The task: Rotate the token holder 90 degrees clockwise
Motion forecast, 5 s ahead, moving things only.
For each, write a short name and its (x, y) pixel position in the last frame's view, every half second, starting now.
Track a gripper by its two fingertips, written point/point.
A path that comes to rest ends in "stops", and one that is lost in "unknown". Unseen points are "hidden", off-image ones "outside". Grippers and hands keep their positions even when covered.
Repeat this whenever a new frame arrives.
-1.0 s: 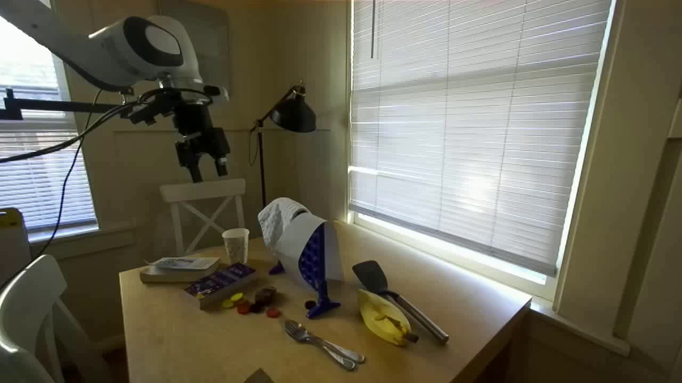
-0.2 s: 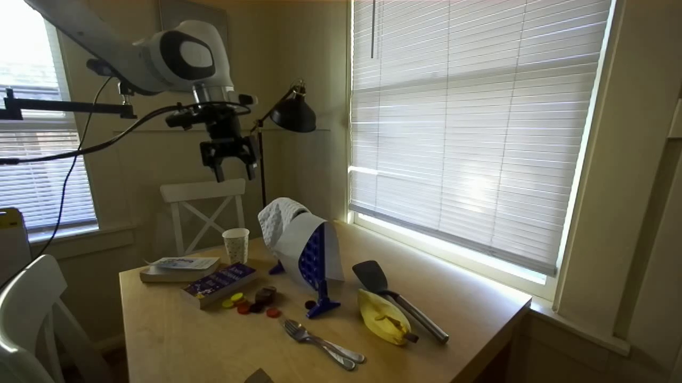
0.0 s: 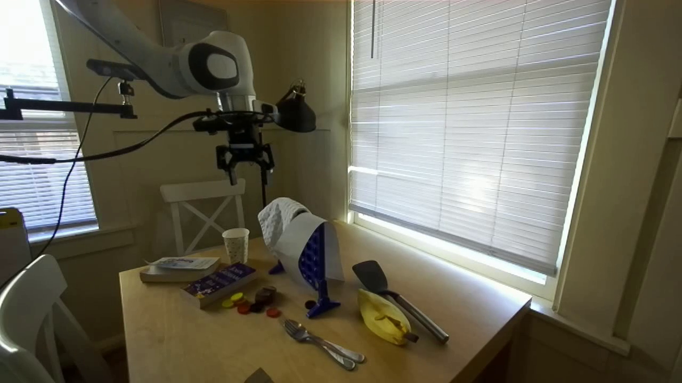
blue token holder: (299, 259) (299, 259) (299, 259) (299, 259) (299, 259) (299, 259) (299, 260) (298, 261) (295, 255) (292, 236) (288, 229)
white cloth: (280, 221) (280, 221) (280, 221) (280, 221) (280, 221) (280, 221) (279, 221) (278, 221) (274, 217) (279, 202) (294, 196)
white paper strip: (306, 249) (306, 249) (306, 249) (306, 249) (306, 249) (306, 249) (306, 250) (306, 250) (304, 247) (301, 231) (289, 232)
gripper: (266, 184)/(236, 185) (291, 187)/(260, 189) (308, 193)/(277, 195) (312, 195)/(280, 198) (320, 207)/(290, 211) (311, 216)/(293, 218) (308, 217)/(296, 219) (306, 218)/(300, 219) (302, 215)/(297, 216) (299, 194)/(293, 195) (292, 186)/(286, 186)

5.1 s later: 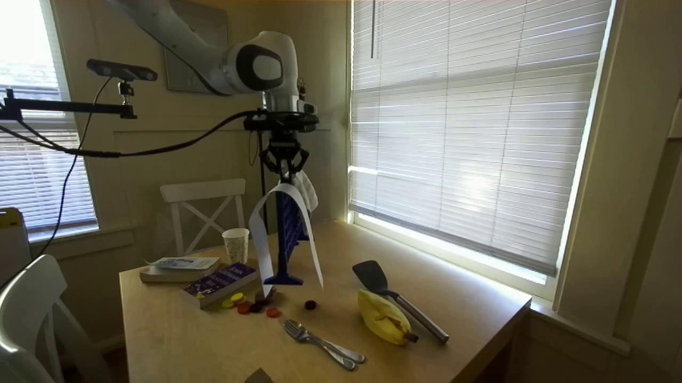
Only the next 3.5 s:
blue token holder: (287, 228) (286, 230) (288, 230) (292, 232) (298, 234) (303, 238) stops
white cloth: (298, 195) (311, 200) (315, 202) (320, 205) (327, 207) (331, 212) stops
white paper strip: (285, 234) (275, 238) (272, 240) (273, 241) (281, 243) (288, 246) stops
gripper: (292, 187)/(285, 187) (290, 189)/(284, 188) (285, 194)/(281, 193) (290, 192)/(287, 191) (300, 194)/(297, 193) (303, 204)/(300, 203) (306, 205)/(301, 203) (303, 187)/(290, 183)

